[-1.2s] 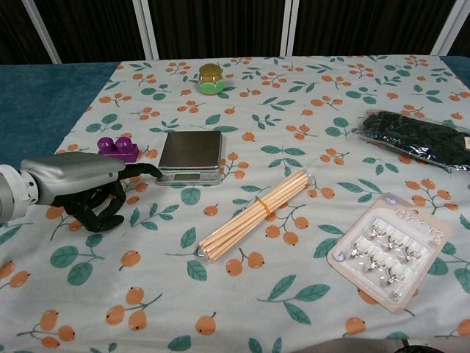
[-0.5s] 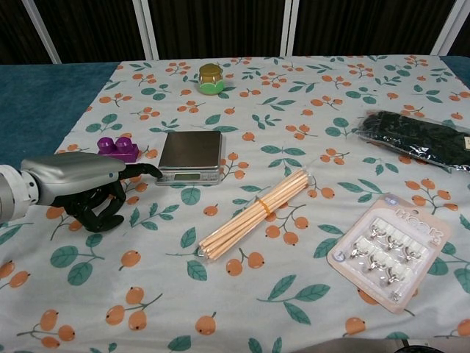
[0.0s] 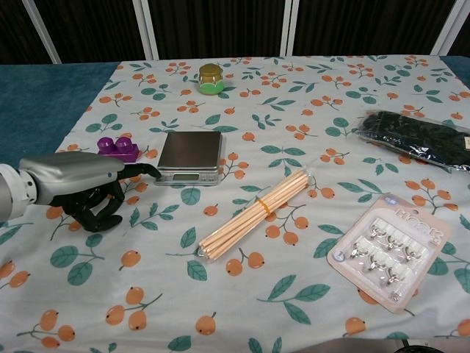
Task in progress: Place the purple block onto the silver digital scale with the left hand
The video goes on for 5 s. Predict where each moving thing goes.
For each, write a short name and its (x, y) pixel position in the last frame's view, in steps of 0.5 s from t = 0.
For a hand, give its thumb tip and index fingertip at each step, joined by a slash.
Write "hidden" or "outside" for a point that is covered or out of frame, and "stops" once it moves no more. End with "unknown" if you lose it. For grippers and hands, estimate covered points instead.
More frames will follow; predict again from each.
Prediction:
purple block: (118, 151) (118, 151) (118, 151) (118, 151) (118, 151) (118, 151) (118, 151) (118, 151) (121, 148) (145, 132) (171, 129)
robot hand: (120, 218)/(160, 176) (120, 219)/(161, 176) (121, 219)/(161, 176) (123, 188)/(159, 128) (110, 146)/(138, 77) (100, 142)/(128, 84) (105, 161)/(134, 115) (111, 169)/(137, 131) (119, 161)/(138, 135) (146, 142)/(161, 120) (172, 139)/(186, 118)

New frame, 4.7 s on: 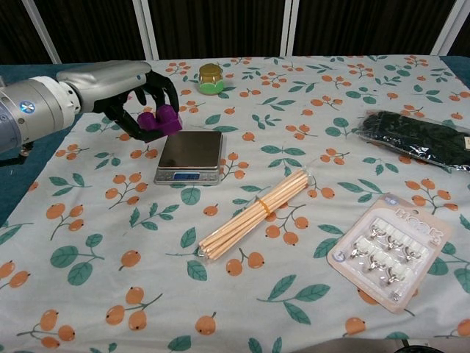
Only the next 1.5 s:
purple block: (160, 123) (178, 133) (182, 143) (181, 145)
robot hand: (162, 133)/(176, 111) (179, 142)/(193, 123) (176, 158)/(206, 105) (140, 116)/(170, 39)

